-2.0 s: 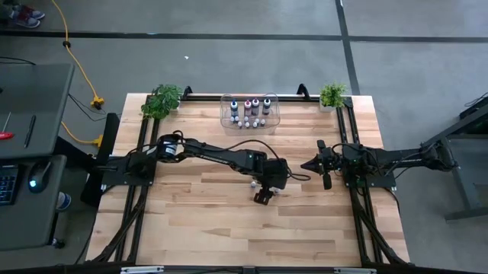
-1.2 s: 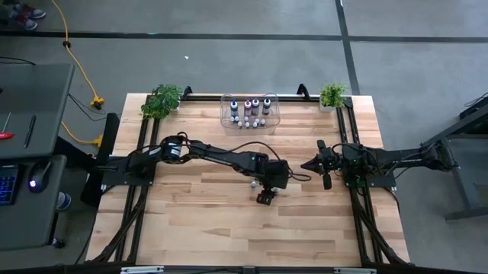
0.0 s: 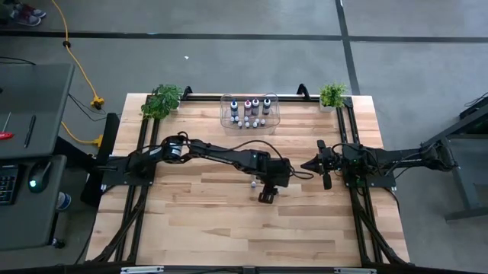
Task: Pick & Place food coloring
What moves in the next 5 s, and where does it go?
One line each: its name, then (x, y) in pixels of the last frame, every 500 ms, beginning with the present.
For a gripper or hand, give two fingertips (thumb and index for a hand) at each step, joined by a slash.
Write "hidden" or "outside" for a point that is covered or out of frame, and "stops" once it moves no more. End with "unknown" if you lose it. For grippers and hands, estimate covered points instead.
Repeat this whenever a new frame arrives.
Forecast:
robot's left gripper: (280, 184)/(278, 192) (280, 184)/(278, 192) (280, 185)/(278, 192) (280, 184)/(277, 192) (280, 185)/(277, 193) (280, 185)/(278, 193) (280, 185)/(278, 193) (279, 189)/(279, 191) (274, 174)/(274, 177) (258, 152)/(259, 154) (254, 126)/(256, 127)

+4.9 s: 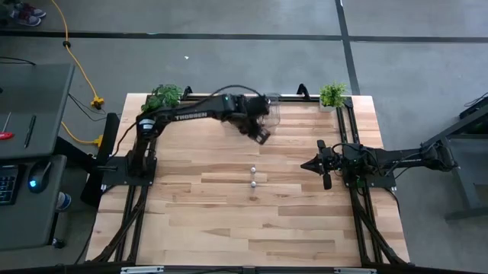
robot's left gripper: (255, 132)/(256, 134) (255, 114)/(256, 115) (263, 112)/(264, 112) (266, 114)/(268, 115) (266, 116)/(267, 117) (266, 118)/(269, 120) (267, 117)/(271, 120) (266, 109)/(271, 114) (247, 119)/(251, 125) (245, 156)/(246, 163) (252, 183)/(250, 190)

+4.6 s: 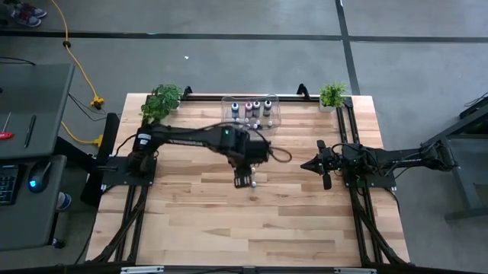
robot's left gripper: (246, 162)/(247, 170) (251, 186)/(247, 192) (255, 190)/(250, 196) (257, 186)/(251, 190) (258, 181)/(252, 185) (259, 182)/(253, 186) (258, 182)/(253, 186) (257, 183)/(254, 185) (257, 182)/(255, 184) (257, 180)/(257, 183) (255, 168)/(256, 170)

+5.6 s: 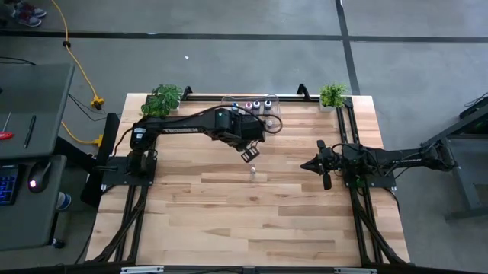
robot's left gripper: (242, 137)/(243, 139) (249, 122)/(251, 125) (253, 117)/(255, 119) (260, 116)/(262, 117) (261, 117)/(262, 119) (261, 119)/(262, 121) (259, 118)/(262, 122) (257, 116)/(260, 121) (261, 107)/(264, 112) (260, 115)/(262, 120) (252, 129)/(254, 135)

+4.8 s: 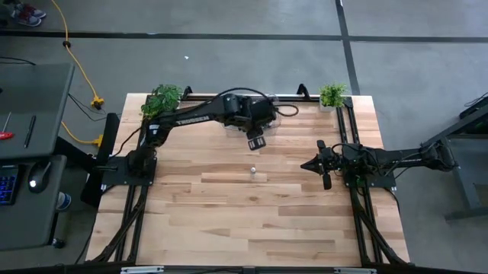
robot's left gripper: (256, 122)/(258, 129) (241, 144)/(243, 150) (228, 153)/(231, 157) (230, 156)/(233, 161) (236, 162)/(238, 168) (250, 164)/(250, 173) (252, 161)/(253, 174) (253, 158)/(254, 171) (254, 157)/(254, 169) (253, 159)/(254, 171) (254, 161)/(254, 169)

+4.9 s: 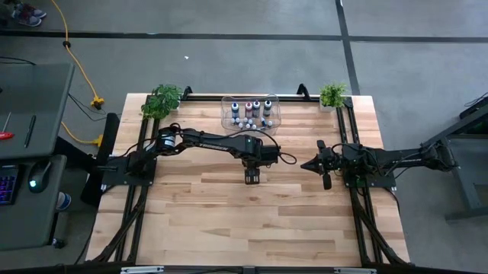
hand on the left: outside outside outside outside outside outside outside outside (230, 272)/(223, 269) (227, 272)/(230, 263) (230, 272)/(233, 264)
robot's left gripper: (253, 161)/(254, 170) (253, 163)/(253, 167) (252, 165)/(252, 167) (249, 164)/(249, 166) (239, 155)/(240, 157) (244, 153)/(244, 155) (245, 134)/(245, 136) (249, 127)/(248, 129) (247, 119)/(246, 121) (243, 118)/(242, 119) (245, 123)/(244, 124)

